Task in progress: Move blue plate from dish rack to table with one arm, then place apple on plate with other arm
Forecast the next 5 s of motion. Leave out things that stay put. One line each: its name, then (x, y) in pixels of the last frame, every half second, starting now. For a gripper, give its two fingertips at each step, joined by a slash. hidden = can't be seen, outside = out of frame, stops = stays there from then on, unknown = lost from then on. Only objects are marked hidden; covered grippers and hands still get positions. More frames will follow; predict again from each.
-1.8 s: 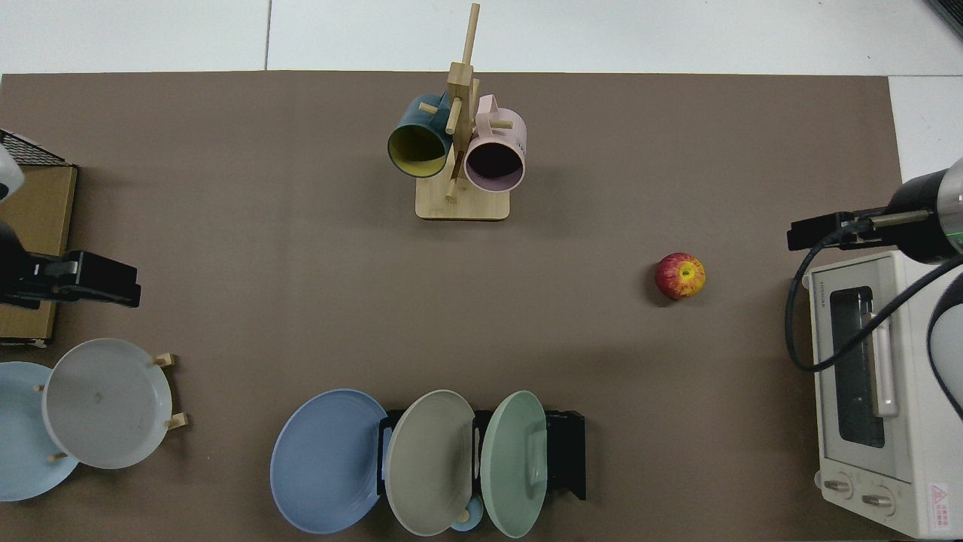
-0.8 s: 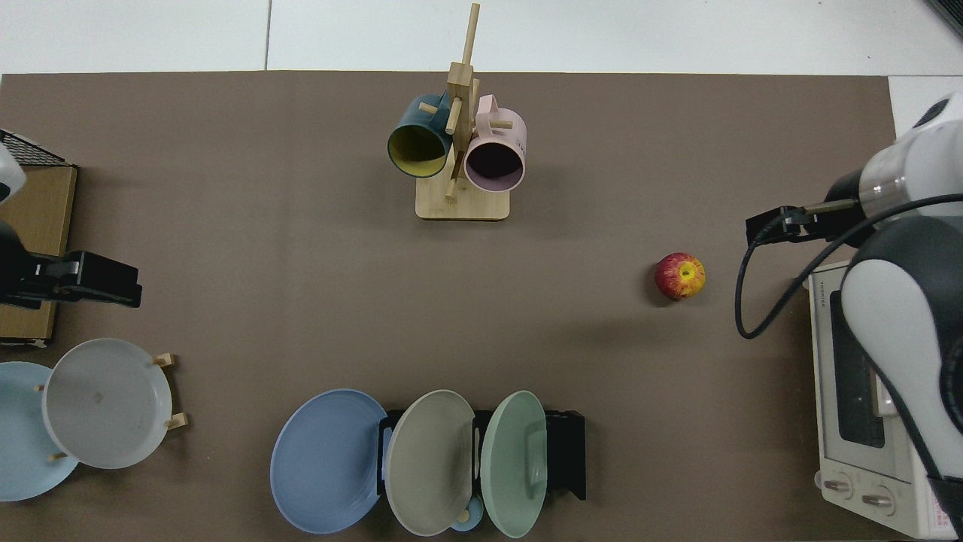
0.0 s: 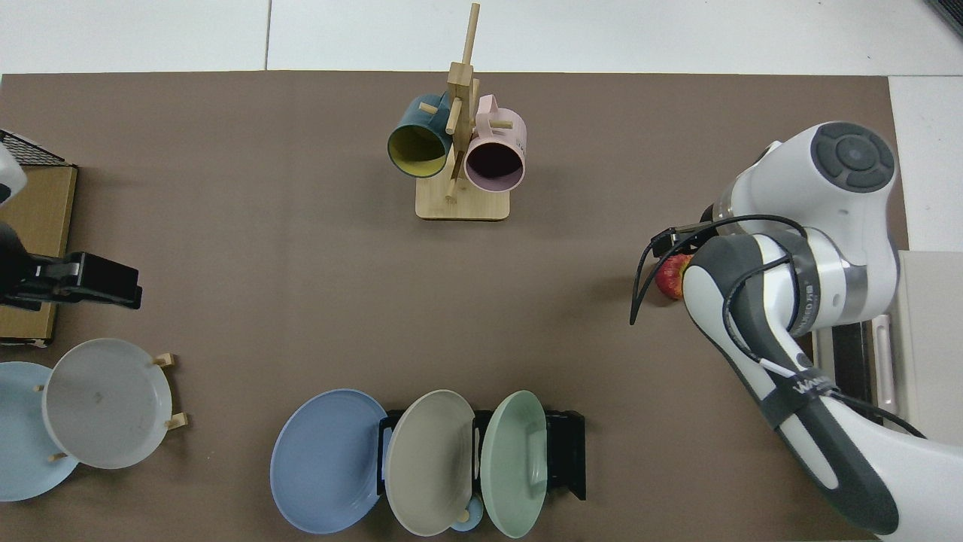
blue plate: (330, 461) (330, 461) (330, 461) (330, 461) (330, 461) (330, 461) (330, 461) (301, 449) (277, 382) (305, 321) (348, 282)
red-yellow apple: (680, 275) hidden hidden hidden (719, 245) (755, 238) (776, 235) (766, 236) stops
robot's left gripper: (134, 300)/(39, 303) (134, 300)/(39, 303) (138, 311)/(44, 313) (213, 382)/(130, 379) (295, 444)/(229, 440) (308, 463)/(248, 458) (292, 468)/(279, 466) (251, 457)/(244, 456) (213, 395)/(205, 394) (245, 322)/(239, 322) (295, 295)/(290, 296)
robot's right gripper: (721, 248)/(664, 254) (703, 271)/(651, 277) (698, 277)/(656, 281) (710, 258)/(666, 262) (736, 238)/(687, 242) (780, 235)/(724, 240) (799, 233)/(741, 237) (790, 234)/(732, 239) stops

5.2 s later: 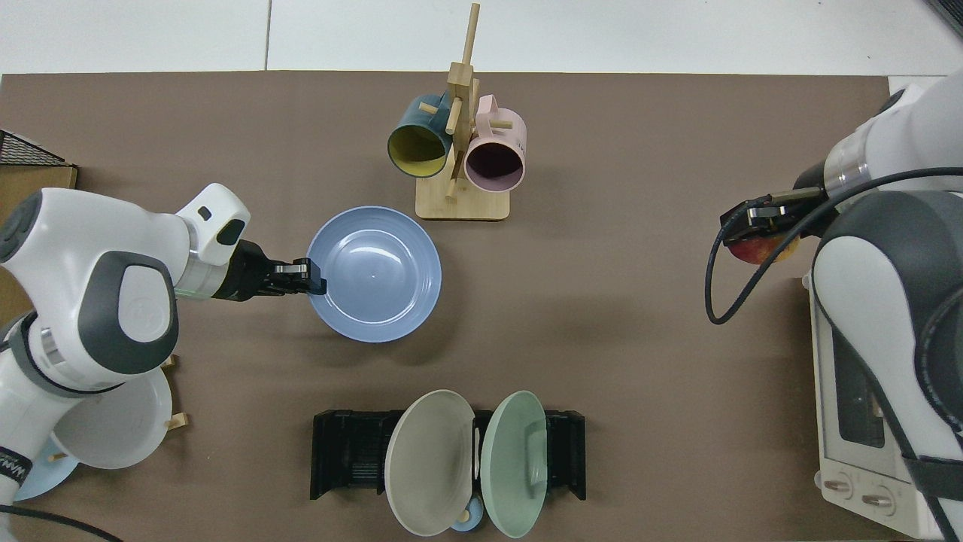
blue plate: (373, 274) (419, 290) stops
red-yellow apple: (763, 236) (757, 245) (733, 256) (713, 256) (637, 269) (532, 285) (468, 291) hidden (420, 300) stops
robot's left gripper: (325, 287)/(321, 288) (374, 298)/(369, 298) (381, 300)/(375, 300) (382, 292)/(341, 287) (314, 282)/(249, 268) (234, 284)/(151, 268) (212, 282)/(129, 267) (210, 292)/(126, 279) (205, 292)/(122, 279) (192, 290)/(108, 279) (181, 288)/(96, 279)
robot's right gripper: (786, 235)/(729, 239) (780, 243)/(724, 247) (755, 256)/(699, 259) (737, 258)/(681, 260) (671, 269)/(616, 268) (555, 289)/(504, 283) (474, 292)/(428, 284) (447, 310)/(404, 302) (453, 301)/(399, 289) (535, 235)/(471, 229) (678, 181)/(612, 189)

